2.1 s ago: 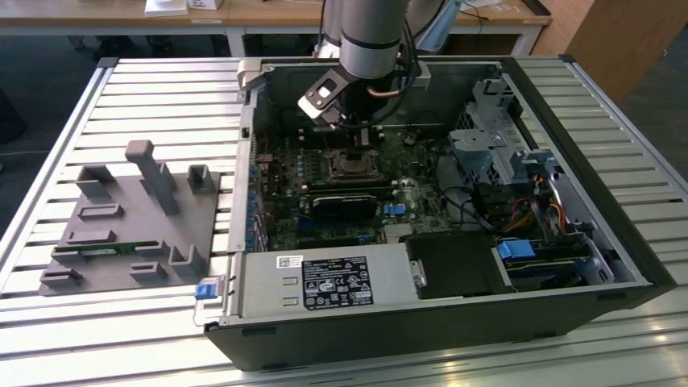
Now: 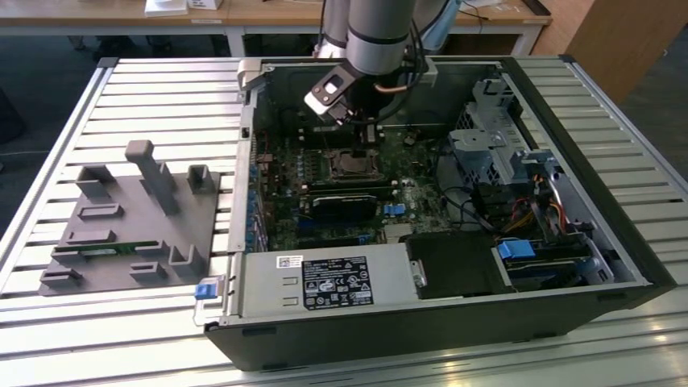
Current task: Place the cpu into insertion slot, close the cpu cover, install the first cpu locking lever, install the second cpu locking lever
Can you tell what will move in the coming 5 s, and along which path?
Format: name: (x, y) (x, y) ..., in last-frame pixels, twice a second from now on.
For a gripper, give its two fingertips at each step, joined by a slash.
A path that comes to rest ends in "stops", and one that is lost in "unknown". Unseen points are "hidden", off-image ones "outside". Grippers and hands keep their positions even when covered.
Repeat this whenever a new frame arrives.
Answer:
gripper: (358, 161)/(358, 161) (358, 160)/(358, 160) (358, 159)/(358, 159) (358, 158)/(358, 158) (359, 156)/(359, 155) (359, 153)/(359, 153) (359, 149)/(359, 149) (360, 144)/(360, 144) stops

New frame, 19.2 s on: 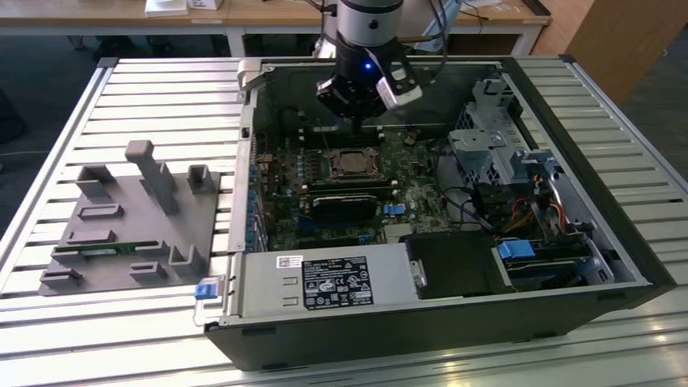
gripper: (355, 137)/(355, 137) (354, 137)/(354, 137) (354, 137)/(353, 137) (352, 137)/(352, 137) (350, 137)/(350, 137) (348, 138)/(347, 138) (343, 138)/(343, 138) (339, 138)/(339, 138) (338, 139)/(337, 139) (337, 140)/(336, 140) (331, 141)/(331, 141)

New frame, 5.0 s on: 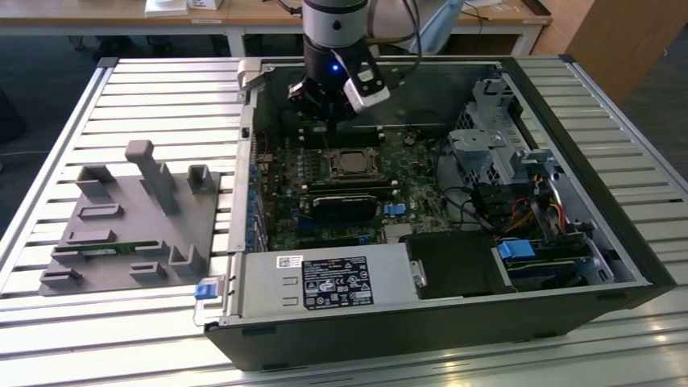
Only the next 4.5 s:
metal cpu locking lever: (326, 143) (326, 143) (326, 143) (326, 143) (326, 143) (326, 143) (326, 142) (330, 140) (337, 138) (344, 141)
gripper: (331, 141)/(331, 141) (326, 141)/(326, 141) (322, 141)/(322, 141) (317, 141)/(317, 141) (314, 139)/(314, 139) (313, 135)/(313, 135) (314, 134)/(313, 134) (322, 133)/(322, 133) (335, 133)/(335, 133) (343, 134)/(343, 134)

